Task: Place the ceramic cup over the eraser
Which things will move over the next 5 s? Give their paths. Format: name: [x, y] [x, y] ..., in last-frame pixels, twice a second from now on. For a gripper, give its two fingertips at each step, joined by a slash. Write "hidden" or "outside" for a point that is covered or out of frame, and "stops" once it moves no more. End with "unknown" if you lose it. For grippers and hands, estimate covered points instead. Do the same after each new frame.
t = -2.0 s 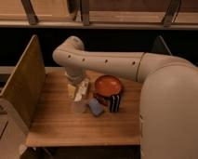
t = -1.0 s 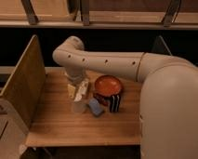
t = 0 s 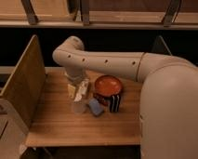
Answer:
white cup: [79, 105] [79, 105] [80, 105] [80, 105] [80, 105] [79, 105] [78, 108] [81, 101] [93, 90] [111, 85] [116, 87]
robot's right gripper: [74, 98]/[85, 81] [70, 101]/[81, 81] [74, 104]/[85, 85] [73, 106]/[85, 88] [73, 109]/[84, 93] [70, 110]/[79, 95] [75, 107]/[79, 100] [79, 99]/[80, 98] [89, 84]/[90, 83] [112, 79]/[113, 78] [117, 80]/[118, 79]

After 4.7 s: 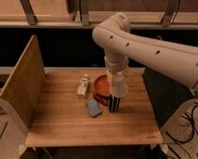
white cup: [118, 85] [115, 87] [111, 89] [111, 85] [111, 85] [127, 85] [126, 87] [121, 88] [118, 89] [118, 91] [119, 94]
robot's right gripper: [118, 80]/[120, 79] [115, 82]/[116, 81] [110, 84]/[111, 83] [111, 79]/[112, 78] [113, 79]/[114, 78] [130, 78]/[131, 78] [126, 81]/[127, 80] [120, 82]/[122, 81] [119, 82]/[120, 82] [119, 85]/[120, 84] [122, 88]/[123, 88]

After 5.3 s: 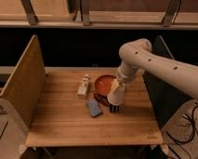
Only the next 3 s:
white cup: [117, 94] [112, 99] [112, 100] [113, 104] [113, 107] stops
robot's right gripper: [119, 89]/[120, 89] [115, 92]/[116, 92] [115, 94]/[116, 94] [116, 98]/[117, 97] [114, 101]/[118, 100] [112, 101]/[120, 99] [113, 101]/[119, 99]

